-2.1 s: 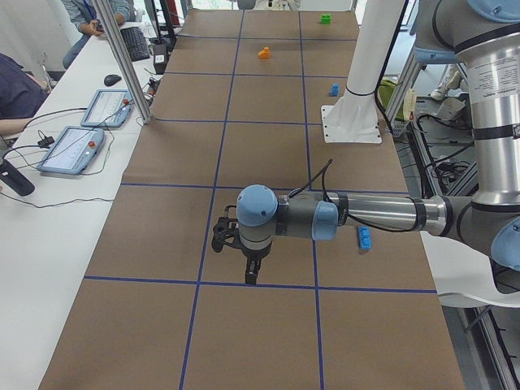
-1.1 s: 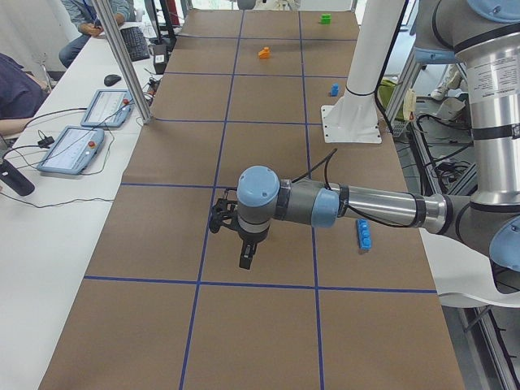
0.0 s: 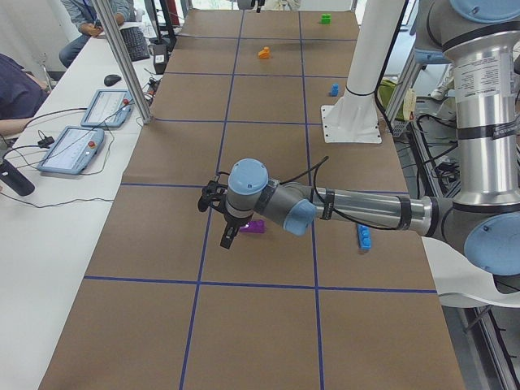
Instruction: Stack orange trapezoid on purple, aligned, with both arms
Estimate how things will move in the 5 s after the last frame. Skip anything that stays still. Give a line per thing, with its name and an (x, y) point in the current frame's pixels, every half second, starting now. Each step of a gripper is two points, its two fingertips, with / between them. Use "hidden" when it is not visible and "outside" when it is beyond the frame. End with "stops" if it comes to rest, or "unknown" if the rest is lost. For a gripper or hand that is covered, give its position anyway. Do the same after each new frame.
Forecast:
purple trapezoid block: (252, 227) (252, 227) (252, 227) (252, 226) (251, 223) (251, 221) (247, 198) (243, 157) (252, 129) (258, 117) (258, 120)
robot's left gripper: (227, 243)/(238, 218) (237, 236)/(244, 214) (245, 233)/(250, 213) (251, 233)/(256, 214) (255, 233)/(258, 220) (256, 231)/(258, 223) (254, 207)/(256, 200) (248, 157)/(249, 151) (261, 120)/(261, 115) stops

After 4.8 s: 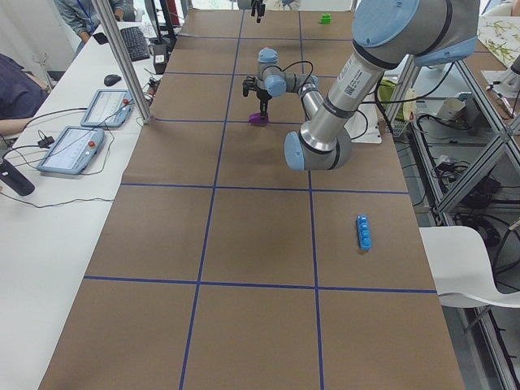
robot's left gripper: (263, 120)/(263, 115) (263, 121)/(263, 116) (263, 121)/(263, 117) (263, 121)/(264, 116) (263, 122)/(264, 112) (257, 115)/(261, 102) (249, 133)/(259, 120) (242, 142)/(253, 129) stops
robot's right gripper: (258, 25)/(253, 19) (258, 25)/(253, 19) (258, 25)/(253, 19) (258, 25)/(253, 19) (258, 25)/(253, 19) (259, 25)/(254, 20) (263, 33)/(261, 28) (265, 50)/(264, 43) (264, 59)/(263, 53) stops

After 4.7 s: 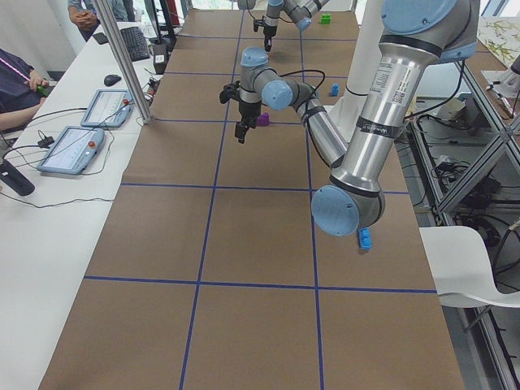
orange trapezoid block: (264, 54) (259, 60) (254, 65) (254, 77) (261, 95) (262, 105) (261, 110) stops
robot's left gripper: (242, 143)/(252, 129) (244, 150)/(253, 136) (238, 174)/(247, 157) (235, 200)/(247, 181) stops
robot's right gripper: (266, 58)/(265, 54) (264, 59)/(263, 56) (253, 64)/(252, 61) (259, 82)/(259, 79) (266, 100)/(266, 96) (264, 111)/(264, 107) (264, 113)/(264, 109) (264, 113)/(265, 109) stops

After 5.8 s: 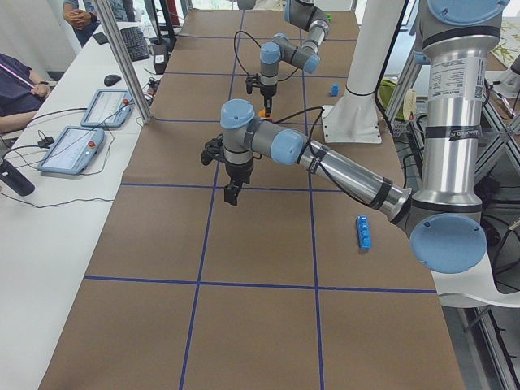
robot's left gripper: (234, 204)/(246, 184) (234, 204)/(246, 184) (234, 204)/(246, 184) (234, 205)/(246, 185) (235, 218)/(245, 197) (229, 239)/(237, 215) (230, 275)/(241, 247) (234, 289)/(243, 258) (239, 291)/(247, 261) stops
robot's right gripper: (268, 117)/(267, 113) (268, 117)/(268, 113) (268, 119)/(267, 111) (264, 110)/(264, 99) (252, 74)/(251, 65) (244, 44)/(240, 35) (250, 15)/(246, 8) (265, 4)/outside (272, 5)/outside (267, 0)/outside (264, 2)/outside

